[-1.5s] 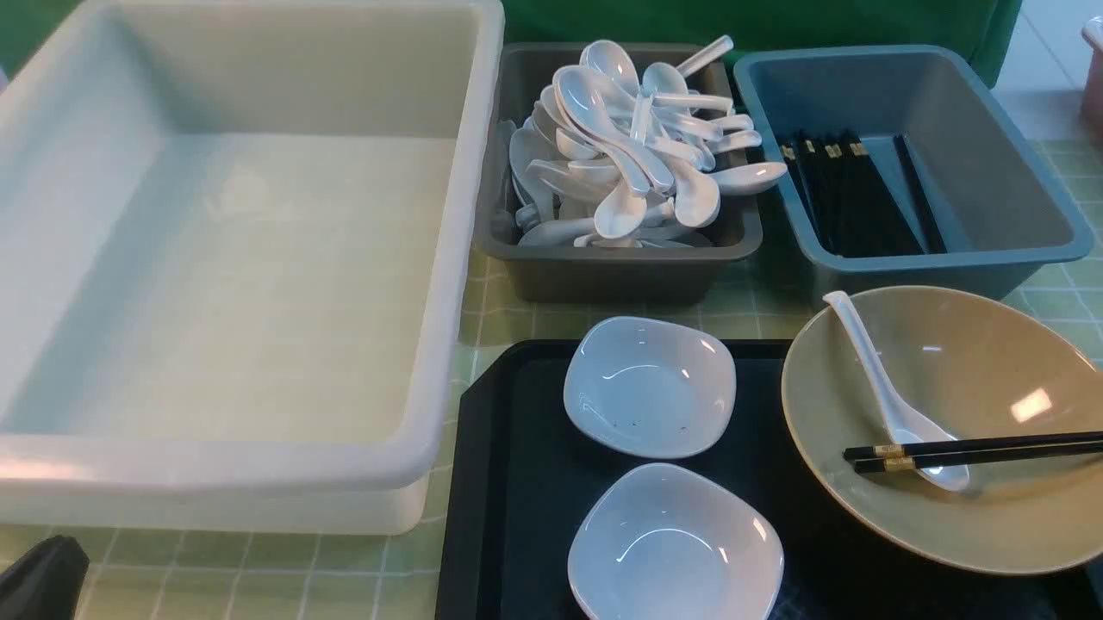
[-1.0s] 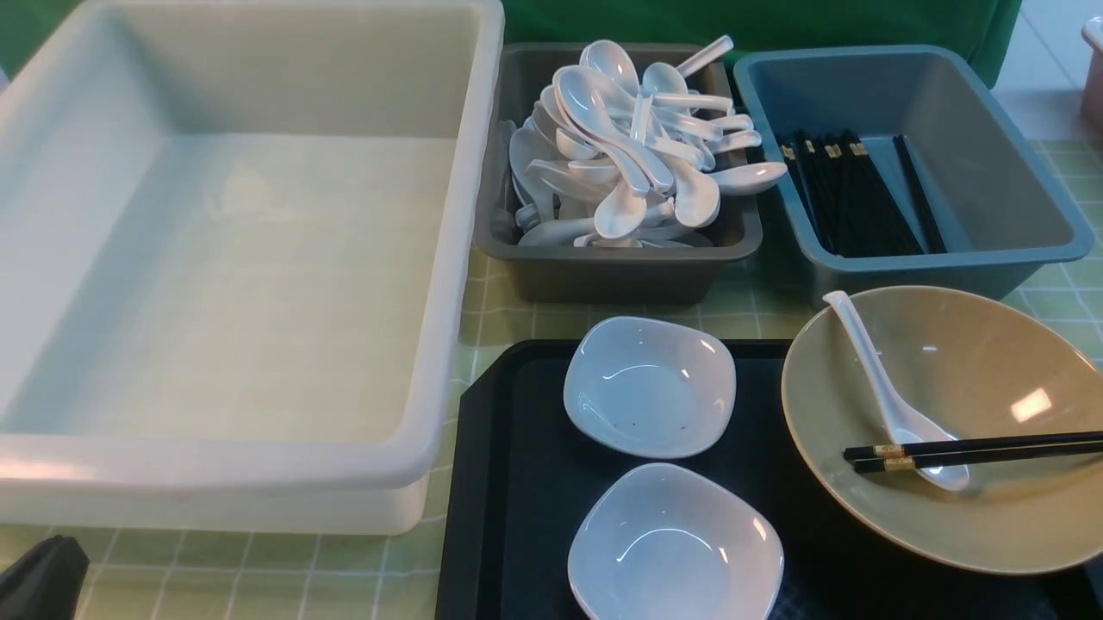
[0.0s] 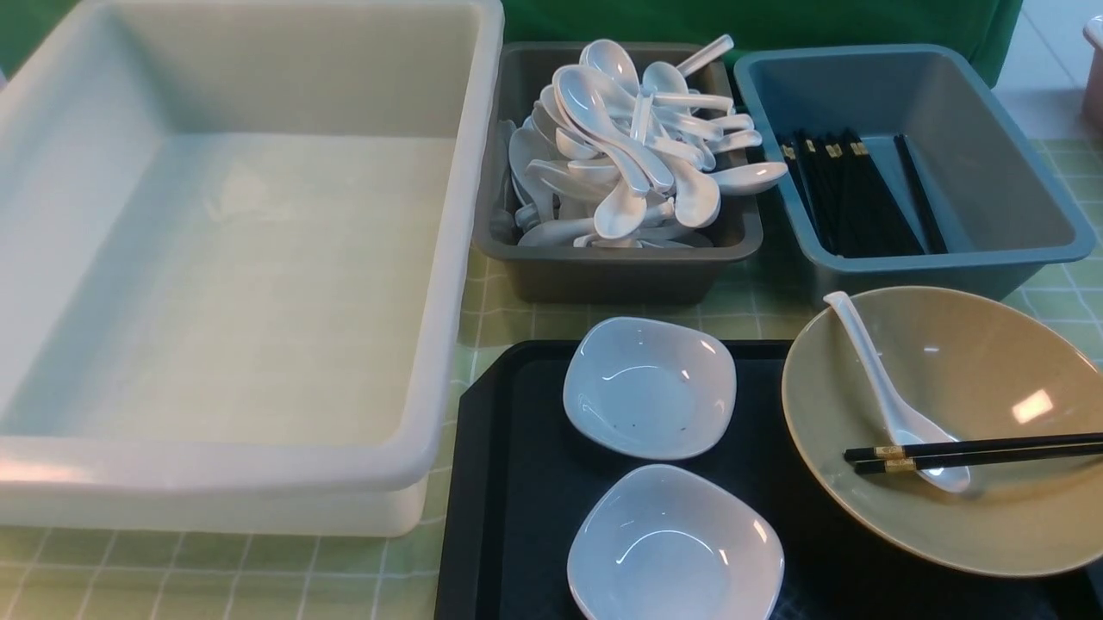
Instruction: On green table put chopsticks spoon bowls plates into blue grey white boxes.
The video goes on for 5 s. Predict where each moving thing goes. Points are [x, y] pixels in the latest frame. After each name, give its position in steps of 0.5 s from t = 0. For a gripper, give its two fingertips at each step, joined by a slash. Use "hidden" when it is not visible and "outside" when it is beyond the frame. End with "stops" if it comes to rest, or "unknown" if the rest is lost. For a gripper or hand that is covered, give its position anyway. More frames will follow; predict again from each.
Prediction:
black chopsticks with gold bands: [982, 451] [982, 451] [982, 451] [982, 451] [982, 451] [981, 429] [943, 259] [905, 122] [874, 164] [871, 188] [870, 193]
white soup spoon: [900, 400] [900, 400] [900, 400] [900, 400] [900, 400] [922, 391] stops
robot's left gripper: outside outside [57, 273]/[57, 273] [312, 357]/[312, 357] [321, 386]/[321, 386] [322, 400]/[322, 400] [321, 390]/[321, 390] [315, 345]/[315, 345] [320, 343]/[320, 343] [318, 332]/[318, 332] [286, 210]/[286, 210]
robot's right gripper: outside outside outside [1069, 430]/[1097, 378] [1020, 475]/[1030, 410] [1017, 448]/[1020, 432] [930, 244]/[940, 231] [900, 52]/[913, 54] [879, 109]/[913, 111] [943, 97]/[997, 77] [884, 342]/[930, 319]

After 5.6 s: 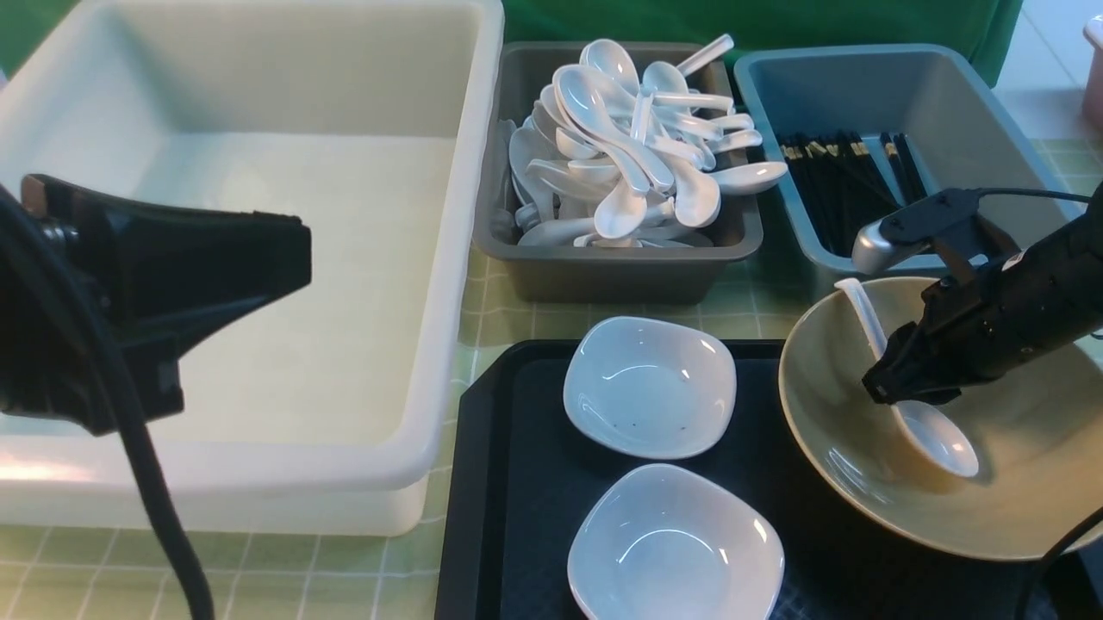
white soup spoon: [910, 386] [818, 247] [705, 135] [622, 96] [621, 95] [620, 95] [620, 95] [620, 95] hidden [620, 95] [620, 95]
large beige bowl: [955, 419] [955, 419] [955, 419] [955, 419] [955, 419] [957, 426] [961, 440] [965, 453] [786, 299] [336, 186] [248, 286]
robot's left gripper: [293, 248]/[293, 248] [291, 237]/[291, 237] [290, 232]/[290, 232] [293, 247]/[293, 247] [317, 301]/[317, 301] [590, 352]/[599, 354] [772, 386]/[830, 387] [800, 391]/[804, 392] [637, 162]/[639, 162] [120, 231]/[122, 229] [96, 316]/[98, 314]
robot's right gripper: [884, 366]/[902, 357] [825, 273]/[844, 263] [640, 0]/outside [607, 37]/[647, 29] outside outside outside outside outside [832, 158]/[837, 149] [759, 194]/[764, 182]

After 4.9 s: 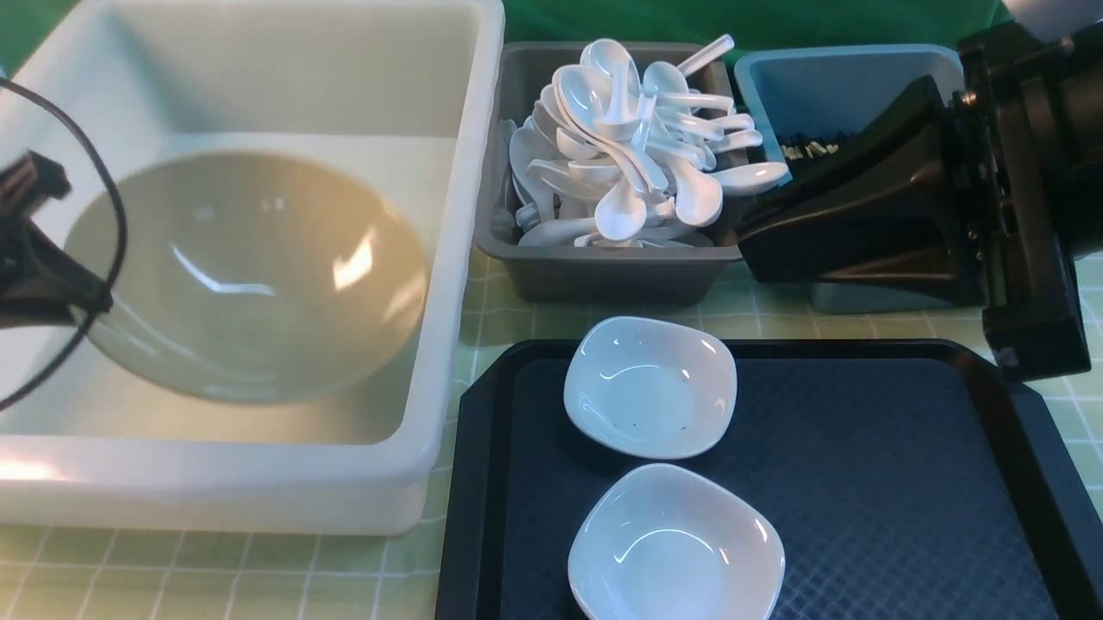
large beige bowl: [246, 277] [262, 308] [274, 321] [265, 331] stops
small white dish: [650, 386] [650, 386] [650, 386] [650, 386] [650, 386] [650, 386] [647, 387] [751, 436] [882, 498] [911, 528] [913, 535]
robot's left gripper: [96, 300]/[98, 299] [140, 334]/[142, 333] [130, 377]/[150, 363] [73, 316]/[133, 278] [382, 302]/[447, 316] [502, 336]/[565, 372] [497, 351]/[559, 389] [488, 374]/[549, 414] stops
robot's right gripper: [759, 190]/[764, 178] [759, 200]/[764, 186] [759, 202]/[765, 186] [834, 152]/[844, 138] [897, 306]/[922, 301] [770, 367]/[807, 382] [710, 389]/[733, 403] [784, 358]/[787, 361] [978, 486]/[983, 488] [1000, 539]/[1012, 542] [974, 518]/[1036, 522]

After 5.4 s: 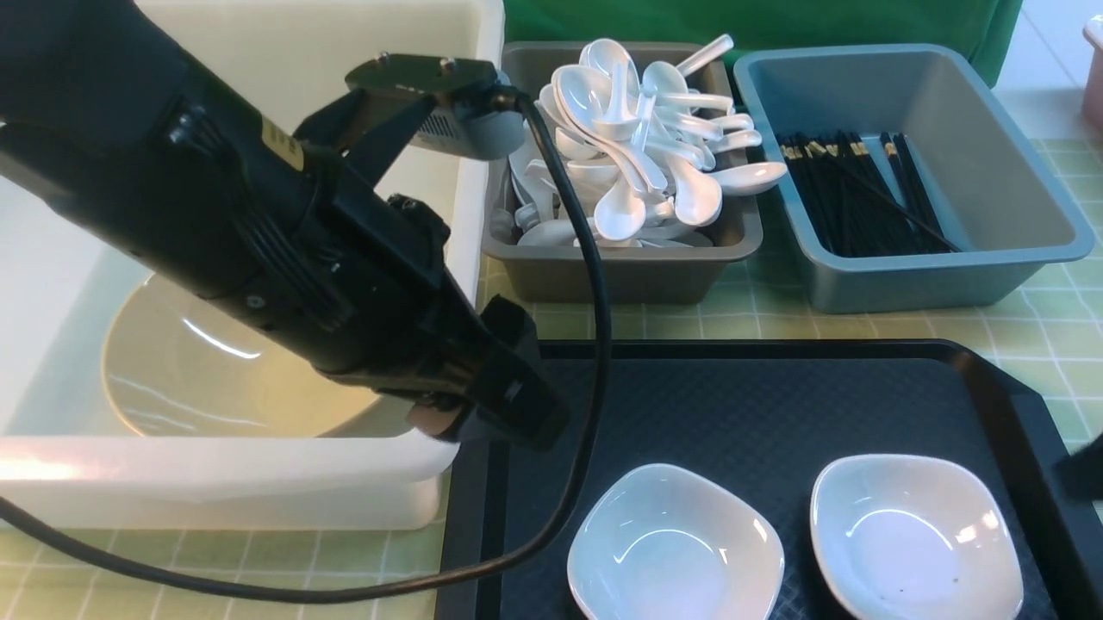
small white dish: [915, 541] [915, 541] [915, 541] [905, 528] [679, 394] [314, 183] [139, 225] [8, 276] [37, 332] [51, 370] [59, 391]
robot's left gripper: [482, 382]/[543, 422] [656, 400]/[712, 430] [794, 441]/[853, 460] [833, 507]/[846, 511] [742, 226]/[745, 226] [218, 192]/[220, 191] outside outside outside outside outside
robot's right gripper: [1085, 447]/outside outside outside outside outside [920, 122]/[921, 119] [556, 265]/[558, 260] [532, 322]/[535, 315] [530, 322]/[534, 312] [531, 322]/[535, 312] [540, 322]/[544, 312]

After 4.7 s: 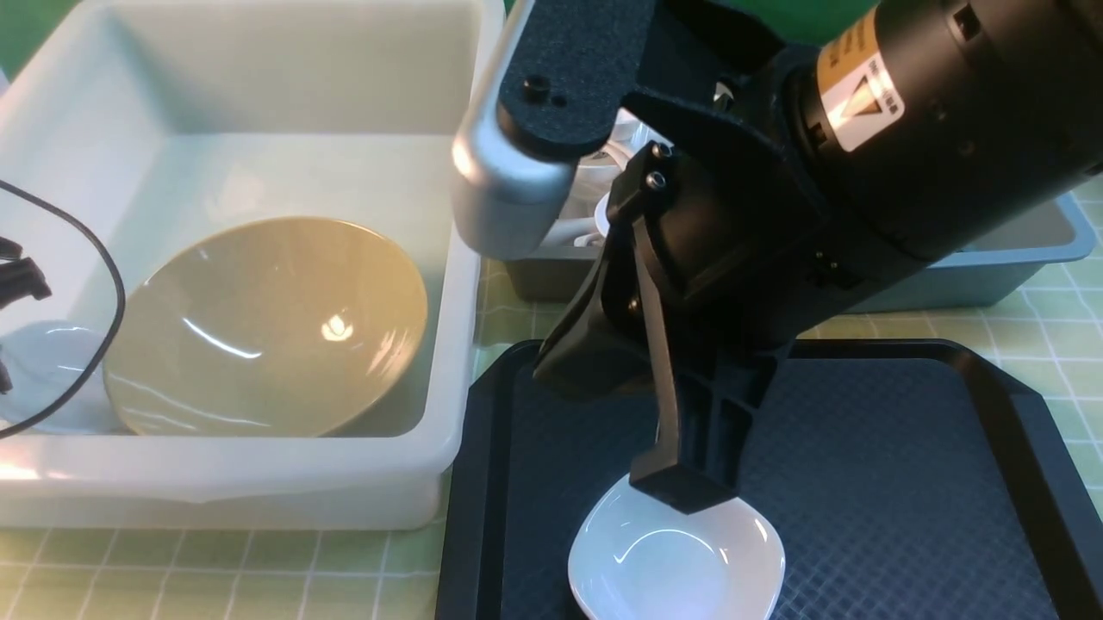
small white dish: [676, 553] [676, 553] [676, 553] [676, 553] [676, 556] [696, 408] [366, 305] [2, 247] [12, 305] [22, 362] [35, 379]
robot's left gripper: outside outside [382, 244]/[443, 265] [586, 461]/[634, 498] [605, 523]/[643, 545] [645, 437]/[647, 437] [263, 119]/[265, 119] outside outside outside outside
robot's right gripper: [532, 324]/[536, 314] [605, 275]/[609, 267] [899, 298]/[903, 290] [1068, 302]/[1073, 293] outside outside [820, 261]/[825, 249] [714, 254]/[721, 242] [711, 253]/[719, 239] [675, 219]/[686, 204] [673, 222]/[686, 204]

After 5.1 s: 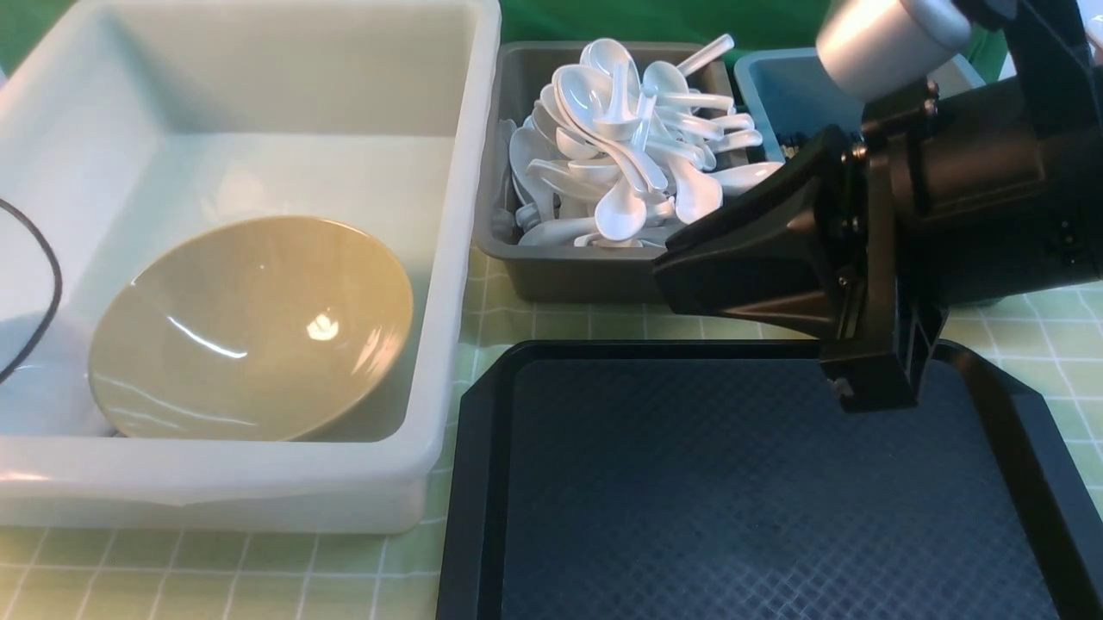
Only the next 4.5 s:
robot's left gripper: outside outside/[36, 180] [56, 241]/[60, 241] [14, 569]/[14, 570] [8, 550]/[8, 550] [33, 519]/[33, 519] [112, 572]/[112, 572] [81, 561]/[81, 561] [118, 561]/[118, 561] [118, 560]/[118, 560]
robot's right gripper: [673, 222]/[686, 204] [753, 168]/[769, 152] outside outside outside outside outside outside outside outside

